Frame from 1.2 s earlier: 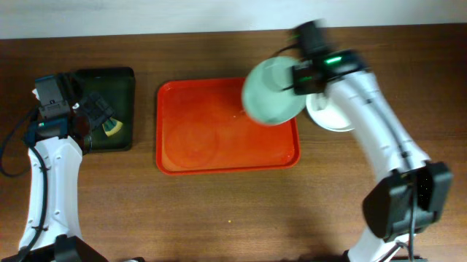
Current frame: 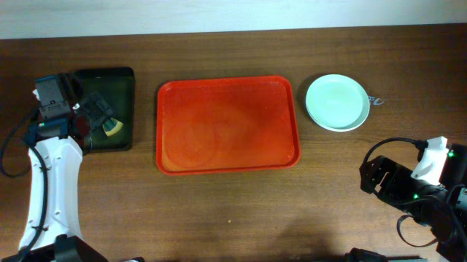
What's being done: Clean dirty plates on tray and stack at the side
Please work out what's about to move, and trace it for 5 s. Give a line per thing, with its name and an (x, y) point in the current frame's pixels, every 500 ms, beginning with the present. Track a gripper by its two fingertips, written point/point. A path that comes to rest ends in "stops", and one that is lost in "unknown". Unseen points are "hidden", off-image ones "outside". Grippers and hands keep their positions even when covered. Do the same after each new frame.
robot's left gripper: (68, 130)/(98, 106) (68, 130)/(98, 106) (68, 130)/(98, 106) (68, 130)/(98, 106) (49, 160)/(85, 130) (112, 158)/(155, 159) (109, 162)/(151, 160) (109, 169)/(149, 164) stops
robot's right gripper: (361, 167)/(399, 186) (321, 172)/(354, 169) (332, 159)/(366, 160) (342, 155)/(379, 159) stops

